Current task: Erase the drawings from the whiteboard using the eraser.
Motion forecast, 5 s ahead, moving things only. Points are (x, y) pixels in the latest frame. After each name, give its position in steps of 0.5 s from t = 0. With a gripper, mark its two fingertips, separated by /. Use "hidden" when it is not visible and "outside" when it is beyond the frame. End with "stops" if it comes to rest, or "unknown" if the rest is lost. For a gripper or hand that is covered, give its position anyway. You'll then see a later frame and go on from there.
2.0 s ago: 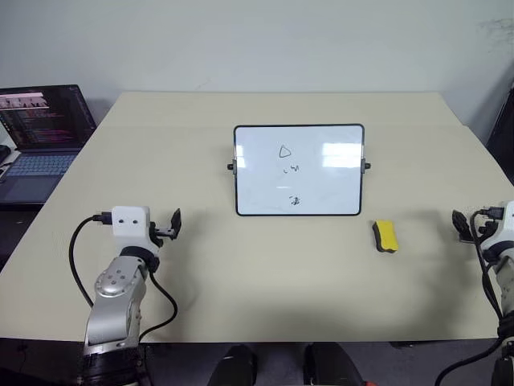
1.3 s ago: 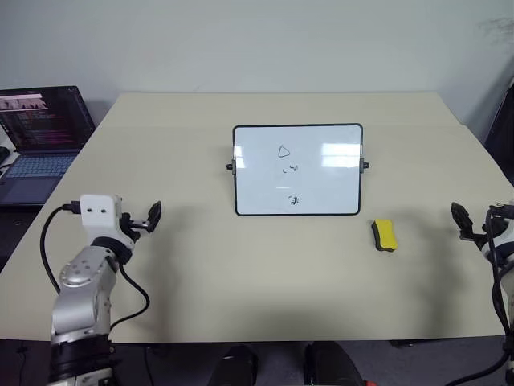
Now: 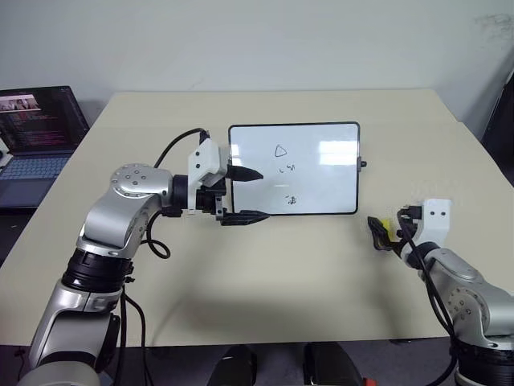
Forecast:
yellow and black eraser: (385, 236) (385, 236) (381, 234) (377, 232) (324, 183) (292, 128) (273, 140) (271, 149) (269, 159) (272, 154) (267, 159)
left gripper: (271, 216)/(263, 177) (273, 214)/(266, 176) (274, 211)/(266, 173) (255, 195)/(239, 164) (243, 171)/(220, 147) (251, 179)/(230, 156) (242, 182)/(220, 162) (236, 180)/(213, 160) (230, 178)/(207, 159) (226, 177)/(202, 158) (222, 178)/(198, 160)
right gripper: (369, 216)/(406, 210) (363, 218)/(399, 211) (370, 223)/(387, 220) (365, 222)/(382, 218) (308, 182)/(324, 170) (279, 129)/(292, 116) (264, 140)/(276, 129) (262, 149)/(274, 138) (260, 159)/(272, 148) (263, 154)/(275, 142) (258, 159)/(270, 148)

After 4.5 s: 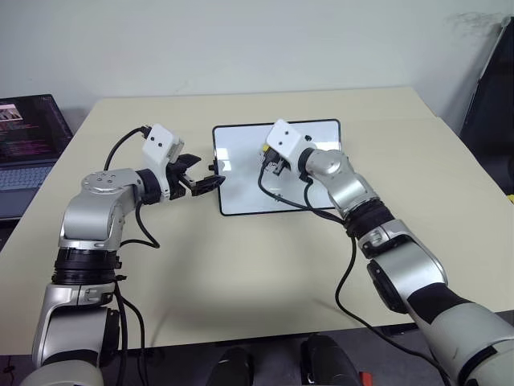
yellow and black eraser: (272, 154) (267, 159) (262, 165) (261, 165) (264, 163) (276, 157) (305, 165) (319, 202) (305, 150) (279, 151) (261, 183)
left gripper: (226, 177)/(202, 158) (222, 178)/(198, 160) (218, 180)/(194, 162) (217, 182)/(192, 164) (219, 183)/(194, 165) (222, 186)/(197, 167) (233, 196)/(210, 173) (235, 201)/(211, 179) (242, 199)/(219, 175) (239, 199)/(216, 177) (233, 198)/(210, 178)
right gripper: (263, 154)/(275, 142) (258, 159)/(270, 148) (253, 165)/(265, 153) (251, 165)/(263, 154) (255, 163)/(267, 152) (267, 157)/(279, 146) (290, 165)/(304, 152) (303, 201)/(312, 189) (292, 148)/(304, 137) (268, 149)/(280, 138) (250, 183)/(260, 172)

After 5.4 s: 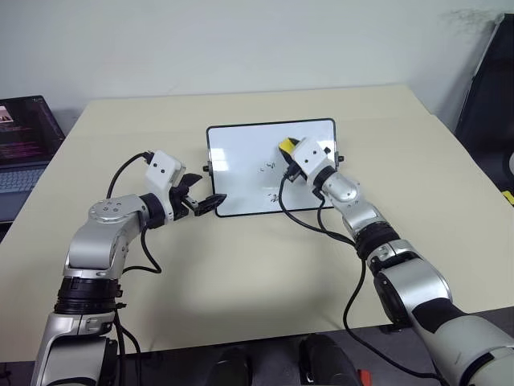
yellow and black eraser: (290, 150) (264, 188) (283, 155) (263, 169) (260, 169) (300, 177) (308, 185) (297, 176) (281, 178) (267, 196) (266, 200)
left gripper: (227, 195)/(202, 177) (227, 195)/(202, 176) (227, 195)/(203, 176) (226, 195)/(202, 178) (226, 196)/(202, 179) (226, 205)/(202, 187) (229, 216)/(207, 195) (233, 222)/(212, 199) stops
right gripper: (279, 149)/(290, 138) (253, 188)/(263, 176) (272, 154)/(283, 143) (253, 170)/(265, 158) (251, 170)/(262, 158) (284, 174)/(296, 163) (292, 183)/(303, 172) (283, 173)/(293, 162) (270, 176)/(278, 165) (255, 195)/(263, 184) (254, 199)/(261, 188)

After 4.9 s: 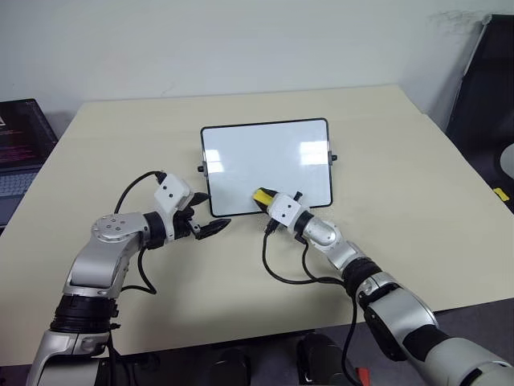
yellow and black eraser: (266, 199) (267, 200) (269, 200) (269, 188) (266, 195) (261, 184) (269, 174) (268, 188) (266, 201) (271, 203) (275, 208)
right gripper: (254, 199)/(261, 188) (255, 200)/(262, 189) (257, 201)/(263, 189) (257, 189)/(263, 177) (254, 194)/(262, 183) (247, 183)/(256, 171) (256, 173)/(265, 161) (257, 187)/(265, 177) (254, 202)/(262, 191) (260, 204)/(266, 192) (263, 211)/(267, 198)

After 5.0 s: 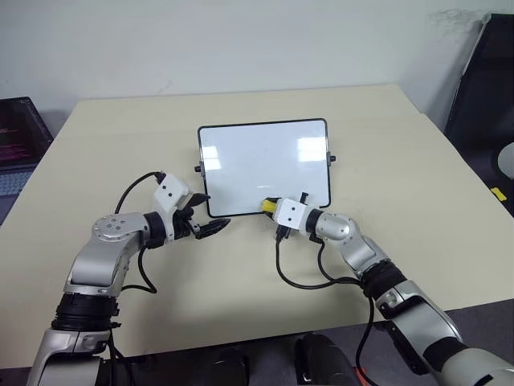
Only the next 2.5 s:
yellow and black eraser: (275, 208) (309, 215) (343, 221) (368, 225) (378, 224) (380, 224)
left gripper: (230, 219)/(210, 197) (245, 227)/(229, 200) (259, 235)/(247, 204) (278, 247)/(273, 210) (292, 251)/(290, 212) (272, 244)/(263, 211)
right gripper: (263, 211)/(267, 198) (296, 214)/(305, 203) (330, 216)/(343, 208) (354, 217)/(372, 211) (366, 213)/(383, 209) (367, 202)/(400, 199)

